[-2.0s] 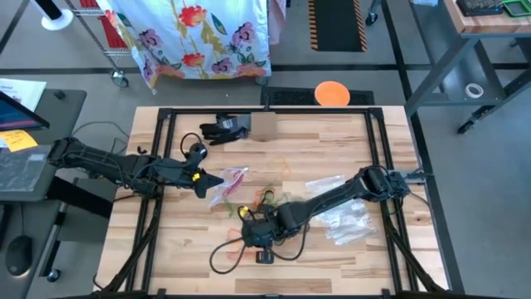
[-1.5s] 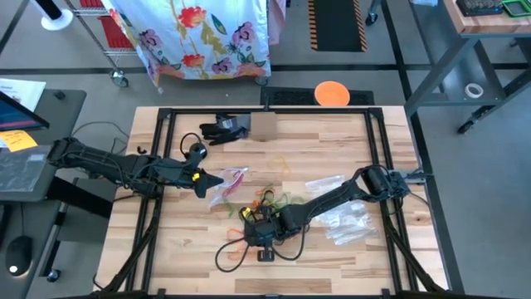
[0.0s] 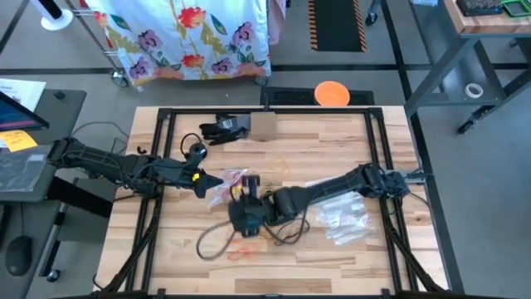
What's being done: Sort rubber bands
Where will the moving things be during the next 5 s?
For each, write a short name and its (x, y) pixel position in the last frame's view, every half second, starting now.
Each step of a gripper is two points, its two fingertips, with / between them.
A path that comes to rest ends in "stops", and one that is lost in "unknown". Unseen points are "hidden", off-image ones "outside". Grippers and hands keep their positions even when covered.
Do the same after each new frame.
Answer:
clear zip bag with pink bands: (227, 186) (223, 189) (225, 185) (228, 192) (230, 203) (231, 215) stops
robot's left gripper: (223, 181)/(223, 181) (222, 184)/(222, 184) (222, 178)/(222, 178) (222, 177)/(222, 177) (226, 202)/(226, 202) (231, 211)/(231, 211) (233, 209)/(233, 209) (233, 209)/(233, 209) (239, 209)/(239, 209) stops
robot's right gripper: (237, 203)/(237, 203) (228, 165)/(228, 165) (234, 172)/(234, 172) (242, 172)/(242, 172) (240, 186)/(240, 186) (244, 209)/(244, 209) (241, 208)/(241, 208) (240, 207)/(240, 207) (238, 209)/(238, 209) (242, 214)/(242, 214) (246, 210)/(246, 203)

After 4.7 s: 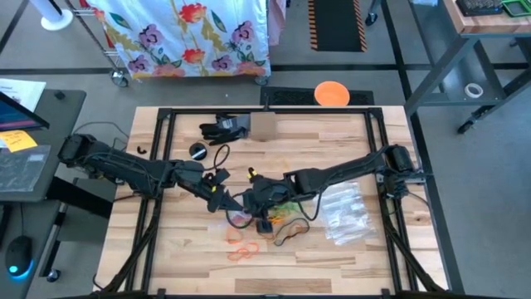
clear zip bag with pink bands: (235, 218) (233, 211) (231, 203) (231, 195) (230, 195) (231, 200) (231, 205) (232, 209) (231, 208) (231, 202) (226, 194)
robot's left gripper: (242, 210)/(242, 210) (238, 207)/(238, 207) (232, 196)/(232, 196) (228, 191)/(228, 191) (228, 191)/(228, 191) (229, 194)/(229, 194) (235, 197)/(235, 197) (234, 197)/(234, 197) (234, 196)/(234, 196) (234, 195)/(234, 195) (225, 191)/(225, 191)
robot's right gripper: (241, 212)/(241, 209) (251, 209)/(250, 203) (255, 203)/(254, 197) (252, 198)/(254, 192) (251, 191)/(253, 185) (247, 193)/(247, 193) (237, 193)/(237, 193) (240, 198)/(240, 198) (237, 196)/(237, 190) (240, 196)/(241, 188) (267, 188)/(269, 181)

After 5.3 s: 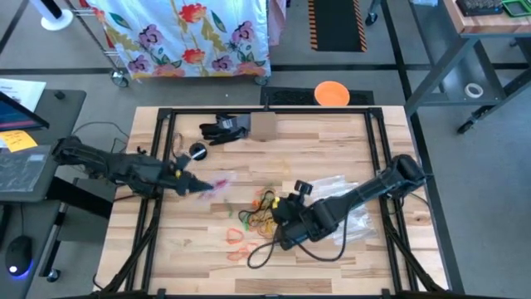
clear zip bag with pink bands: (216, 186) (217, 198) (216, 194) stops
robot's right gripper: (280, 204)/(283, 197) (275, 210)/(278, 203) (276, 218)/(277, 212) (259, 237)/(259, 231) (279, 236)/(280, 233) (263, 223)/(263, 223) (268, 207)/(268, 207) (269, 199)/(269, 199) (269, 214)/(269, 214) (268, 206)/(268, 205) (267, 208)/(267, 204)

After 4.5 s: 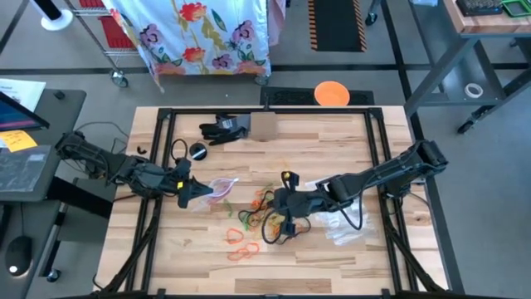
robot's right gripper: (268, 206)/(268, 205) (267, 208)/(267, 204) (260, 227)/(260, 223) (260, 226)/(260, 222) (261, 223)/(261, 219) (257, 226)/(257, 217) (250, 221)/(251, 212) (251, 223)/(251, 214) (253, 223)/(253, 215) (254, 226)/(254, 219) (256, 228)/(254, 222)

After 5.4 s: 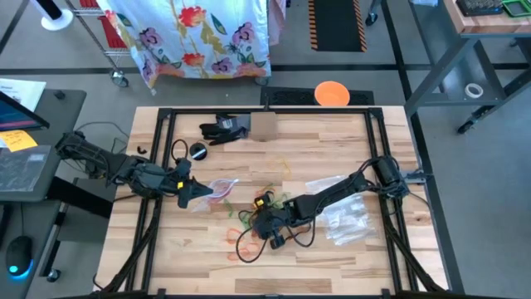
robot's right gripper: (256, 228)/(254, 222) (256, 230)/(254, 223) (255, 225)/(254, 225) (244, 234)/(244, 234) (256, 208)/(256, 204) (244, 213)/(245, 206) (231, 243)/(230, 236) (231, 244)/(230, 237) (234, 238)/(234, 237) (219, 239)/(219, 238) (237, 210)/(237, 210)

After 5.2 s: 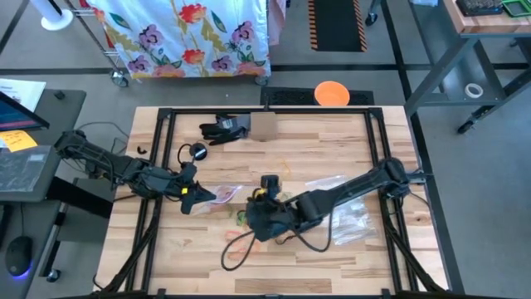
tangle of yellow rubber bands: (264, 223) (262, 221) (260, 218) (258, 217) (258, 216) (258, 216) (258, 216) (258, 214) (259, 207) stops
green rubber band: (243, 218) (243, 218) (243, 218) (243, 218) (243, 218) (243, 218) (243, 218) (243, 216) (241, 205) stops
robot's right gripper: (248, 199)/(248, 199) (256, 199)/(256, 199) (257, 201)/(258, 195) (261, 217)/(262, 210) (259, 218)/(260, 212) (258, 220)/(259, 214) (258, 223)/(259, 217) (255, 218)/(255, 217) (265, 207)/(265, 207) (266, 212)/(266, 212) (264, 217)/(264, 215)

